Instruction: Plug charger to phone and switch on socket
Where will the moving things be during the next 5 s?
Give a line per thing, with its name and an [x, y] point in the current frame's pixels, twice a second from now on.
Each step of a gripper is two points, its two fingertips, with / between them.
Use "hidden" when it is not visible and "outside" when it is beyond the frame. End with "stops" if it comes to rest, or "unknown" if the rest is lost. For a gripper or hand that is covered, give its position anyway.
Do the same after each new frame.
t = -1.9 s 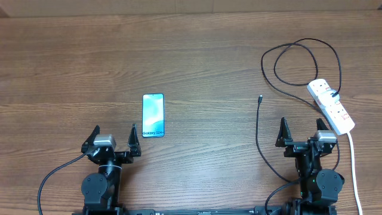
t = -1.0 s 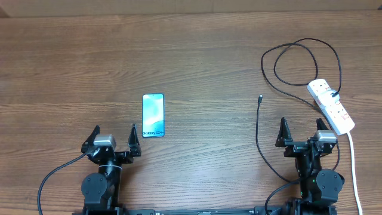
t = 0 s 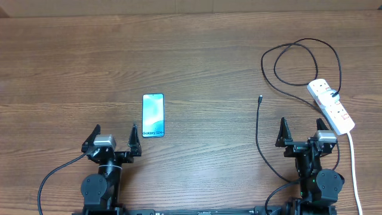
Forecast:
robot's left gripper: [102, 125]/[134, 125] [105, 132]/[137, 133] [101, 112]/[134, 111] [107, 79]/[142, 79] [125, 91]/[155, 90] [137, 113]/[164, 110] [138, 114]/[165, 112] [141, 122]/[167, 121] [142, 124]/[168, 120] [142, 119]/[168, 117] [147, 117]/[165, 115]

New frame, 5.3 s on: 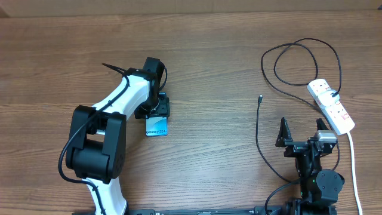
blue-screen Galaxy smartphone: [156, 114] [163, 109] [170, 103] [175, 101] [178, 100] [181, 99] [181, 94] [179, 84] [178, 83] [179, 81] [179, 80]
robot's left gripper: [147, 117]/[164, 115] [145, 113]/[162, 112] [153, 108]/[172, 104] [173, 104]/[190, 96] [175, 104]/[191, 95] [175, 104]/[191, 95] [176, 98]/[192, 91] [171, 88]/[187, 81] [169, 87]/[186, 79] [172, 84]/[188, 76] [172, 85]/[188, 77]
robot's right gripper: [285, 119]/[318, 120] [285, 119]/[318, 120] [285, 119]/[318, 120] [285, 119]/[318, 120] [285, 119]/[318, 120] [285, 119]/[318, 120] [285, 119]/[318, 120] [285, 118]/[318, 118] [256, 136]/[270, 126] [259, 132]/[271, 133] [261, 129]/[274, 131]

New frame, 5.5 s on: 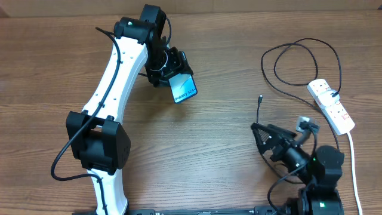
blue-screen Galaxy smartphone: [180, 78] [192, 78] [207, 81] [214, 83] [215, 84] [214, 87] [214, 89] [210, 94] [204, 99] [197, 105] [193, 106]
robot's left gripper: [173, 83]/[189, 74] [182, 80]/[197, 71] [203, 88]/[220, 79] [207, 87]/[223, 79] [209, 87]/[225, 79] [211, 87]/[224, 80] [187, 80]/[213, 65] [131, 83]/[161, 70] [83, 134]/[122, 118] [155, 119]/[172, 102] [183, 120]/[192, 104]
robot's right gripper: [254, 125]/[268, 125] [213, 107]/[228, 103] [207, 93]/[218, 93] [214, 89]/[218, 90] [217, 92]/[217, 92] [216, 93]/[216, 93] [217, 97]/[217, 97] [206, 106]/[206, 106] [202, 112]/[202, 112] [202, 113]/[202, 113] [194, 116]/[194, 116]

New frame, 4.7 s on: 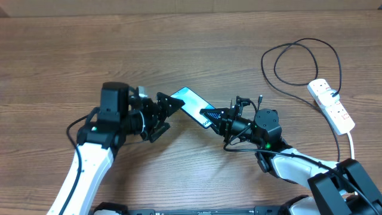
blue-screen Galaxy smartphone: [195, 107] [193, 105] [191, 102] [189, 100] [188, 99] [188, 98] [170, 94] [168, 107] [171, 103] stops
robot's left gripper: [171, 124]/[182, 105] [187, 110]/[192, 99] [189, 105]/[190, 101] [190, 101]/[190, 98] [190, 99]/[190, 99] [190, 98]/[190, 98] [164, 100]/[164, 100] [170, 107]/[170, 107] [172, 103]/[172, 103] stops
robot's right gripper: [202, 112]/[202, 112] [192, 115]/[192, 115] [195, 110]/[195, 110] [196, 106]/[196, 106] [195, 106]/[195, 106] [195, 104]/[194, 107] [197, 100]/[201, 116] [234, 98]/[251, 108] [249, 100]/[275, 108] [253, 102]/[268, 105] [260, 102]/[260, 102]

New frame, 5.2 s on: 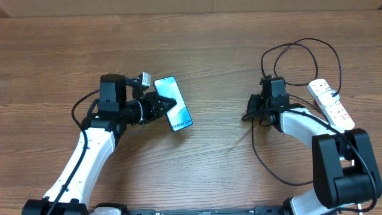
blue-screen Galaxy smartphone: [173, 103] [173, 104] [173, 104] [175, 105] [175, 106] [176, 106] [176, 106] [176, 106] [173, 100] [166, 86] [178, 88]
black charger cable plug: hidden hidden hidden hidden hidden hidden hidden hidden hidden [214, 131] [200, 128]
robot's left gripper: [173, 103]/[174, 103] [173, 104]/[174, 103] [173, 104]/[174, 104] [175, 105]/[175, 105] [176, 105]/[176, 105] [176, 105]/[176, 105] [176, 105]/[177, 105] [176, 106]/[177, 105] [179, 99]/[179, 99] [167, 86]/[167, 86] [181, 90]/[181, 90]
robot's right gripper: [255, 106]/[255, 106] [233, 115]/[255, 123] [234, 119]/[257, 131] [243, 122]/[253, 128] [240, 115]/[241, 116] [248, 119]/[257, 120] [246, 115]/[251, 116] [246, 114]/[246, 114] [229, 119]/[229, 119] [215, 136]/[215, 136] [200, 132]/[200, 132]

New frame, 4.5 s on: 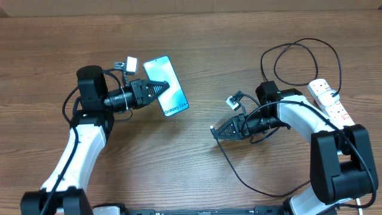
blue-screen Galaxy smartphone: [166, 86] [178, 88] [181, 87] [181, 84] stops
black charger cable plug: [214, 131] [200, 128] [196, 123] [194, 118] stops
robot's left gripper: [167, 86]/[167, 86] [181, 90]/[181, 90] [181, 88]/[181, 88] [182, 84]/[183, 84] [183, 84]/[183, 84] [183, 84]/[183, 84] [183, 84]/[183, 84] [183, 84]/[183, 84] [185, 85]/[185, 85] [185, 86]/[185, 86] [186, 89]/[186, 89]
robot's right gripper: [215, 136]/[215, 136] [200, 132]/[200, 132] [199, 129]/[199, 129] [197, 124]/[197, 124] [196, 121]/[196, 121] [196, 121]/[196, 121] [196, 120]/[196, 120] [196, 120]/[196, 120] [195, 120]/[195, 120] [195, 118]/[195, 118] [194, 117]/[195, 117]

